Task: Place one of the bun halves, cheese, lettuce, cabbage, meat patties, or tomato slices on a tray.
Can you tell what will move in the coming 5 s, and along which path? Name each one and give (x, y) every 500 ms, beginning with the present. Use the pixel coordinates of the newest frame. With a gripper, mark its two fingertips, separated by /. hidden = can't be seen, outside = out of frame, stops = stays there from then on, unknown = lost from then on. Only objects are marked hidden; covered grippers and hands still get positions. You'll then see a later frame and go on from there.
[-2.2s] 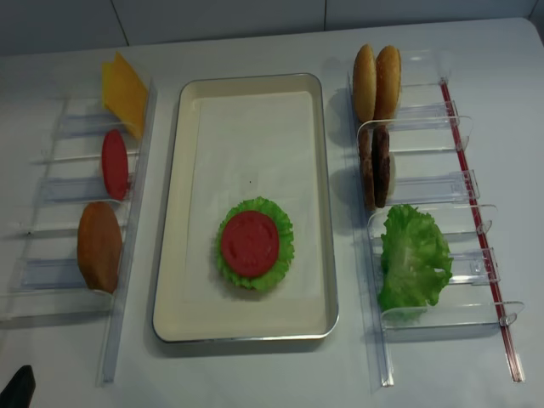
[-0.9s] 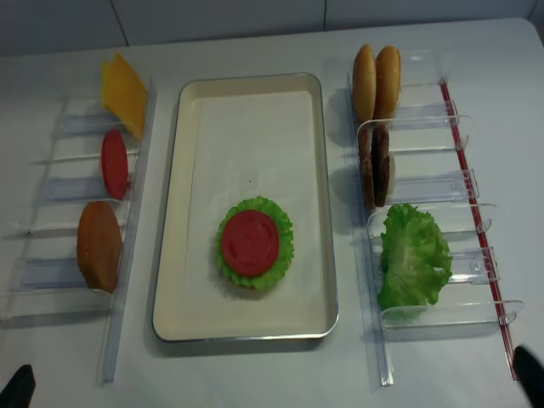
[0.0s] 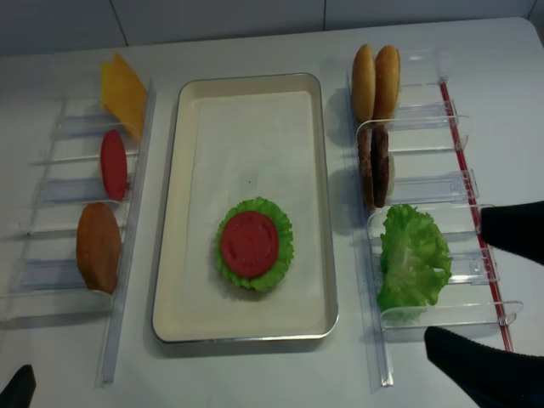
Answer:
brown meat patty: (366, 168) (366, 168) (366, 168) (366, 168) (366, 168) (366, 168) (366, 168) (367, 168) (367, 168) (370, 167) (370, 152)
right gripper: (482, 223)/(427, 342) (442, 189)/(397, 287) (398, 152)/(349, 228) (392, 145)/(339, 192) (387, 142)/(332, 163) (385, 148)/(332, 160) (381, 152)/(332, 162) (377, 154)/(340, 161) (373, 155)/(355, 157) (375, 153)/(361, 155) (375, 132)/(360, 133)

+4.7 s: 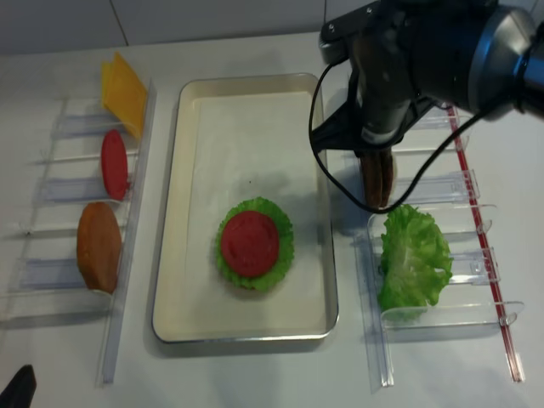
brown meat patty: (371, 167) (369, 140) (354, 142) (309, 159) (264, 177) (238, 187) (234, 206) (239, 222) (245, 230) (249, 236) (252, 239)
right gripper: (377, 152)/(362, 154) (373, 115)/(359, 117) (360, 113)/(346, 114) (316, 130)/(303, 129) (272, 148)/(260, 144) (250, 157)/(241, 151) (247, 176)/(241, 170) (251, 194)/(245, 189) (255, 202)/(250, 197) (265, 209)/(247, 197) (280, 200)/(248, 185)

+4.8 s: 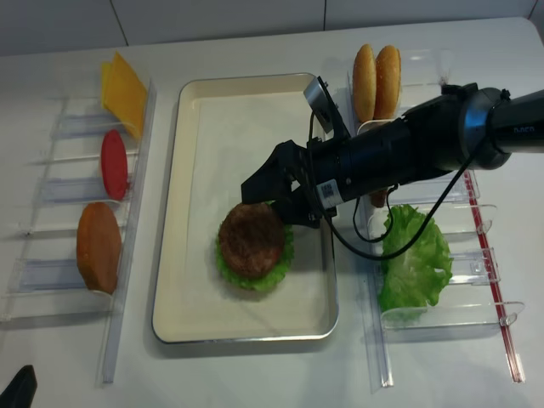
right gripper: (274, 212)/(242, 193) (290, 182)/(257, 174) (307, 151)/(271, 155) (323, 120)/(286, 137) (378, 128)/(341, 133) (435, 138)/(397, 130) (507, 186)/(483, 172) outside outside outside outside

